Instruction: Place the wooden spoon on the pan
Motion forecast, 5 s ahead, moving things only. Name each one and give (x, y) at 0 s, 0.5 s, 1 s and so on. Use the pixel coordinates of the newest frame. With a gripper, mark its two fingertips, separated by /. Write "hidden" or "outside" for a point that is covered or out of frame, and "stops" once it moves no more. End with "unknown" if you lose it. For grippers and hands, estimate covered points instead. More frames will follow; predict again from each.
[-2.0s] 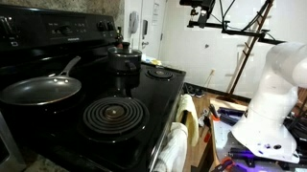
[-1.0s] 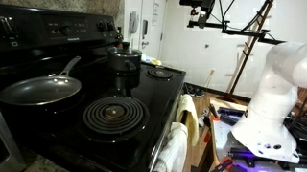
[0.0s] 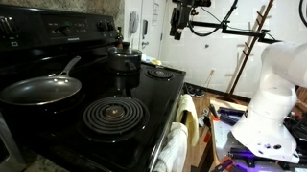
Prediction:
gripper: (172, 36)/(177, 40) (169, 38)/(175, 43) (150, 51)/(162, 57) (129, 75)/(149, 82) (128, 78)/(148, 85) (103, 104)/(133, 110) (75, 133)/(110, 138) (63, 153)/(100, 158) (65, 168)/outside outside outside

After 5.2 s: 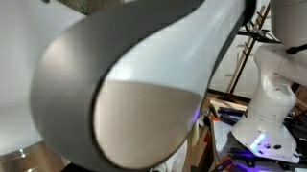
wooden slotted spoon: hidden hidden hidden hidden hidden hidden hidden (145, 170) (150, 155) (151, 145) (136, 113)
gripper: outside outside outside outside outside outside outside outside (171, 125)/(180, 129) (177, 117)/(185, 120) (162, 87)/(167, 91)

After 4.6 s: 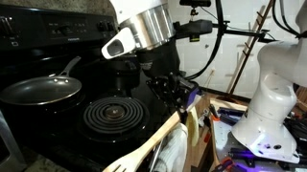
wooden slotted spoon: (150, 144) (132, 105) (122, 81) (117, 73) (98, 64) (80, 62) (72, 66) (76, 67) (81, 73) (74, 80) (67, 82)
gripper: (176, 114)/(183, 117) (159, 83)/(164, 87) (147, 64)/(150, 69) (143, 59)/(146, 64) (126, 51)/(128, 56) (108, 54)/(110, 57) (98, 49)/(102, 52) (103, 50)/(106, 53) (104, 56)/(108, 58) (95, 64)/(97, 67) (85, 63)/(88, 66)

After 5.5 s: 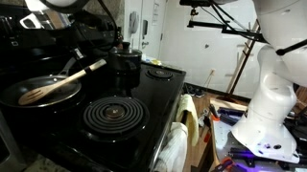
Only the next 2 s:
gripper: (87, 69)/(89, 72) (86, 75)/(90, 79) (86, 69)/(93, 78) (76, 44)/(82, 56) (101, 48)/(100, 62)

